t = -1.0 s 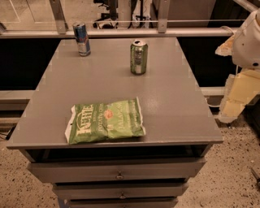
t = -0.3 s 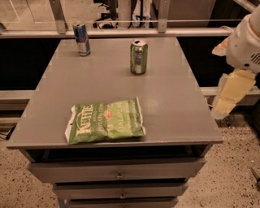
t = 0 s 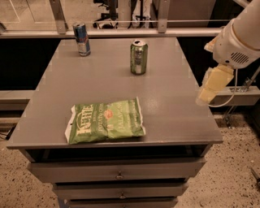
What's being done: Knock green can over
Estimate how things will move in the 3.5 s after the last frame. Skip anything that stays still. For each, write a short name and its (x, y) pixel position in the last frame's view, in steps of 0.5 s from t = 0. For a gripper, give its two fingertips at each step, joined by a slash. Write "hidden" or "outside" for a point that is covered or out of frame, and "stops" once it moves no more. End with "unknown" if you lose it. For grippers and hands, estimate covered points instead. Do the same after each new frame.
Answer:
green can: (139, 57) (139, 57) (139, 57) (139, 57) (139, 57) (125, 65) (112, 72) (102, 77)
robot gripper: (201, 102)/(206, 48) (185, 89)/(195, 43) (164, 79)/(179, 41) (148, 80)/(163, 46) (133, 83)/(147, 51) (127, 83)/(138, 48) (121, 83)/(130, 44) (117, 83)/(124, 42)

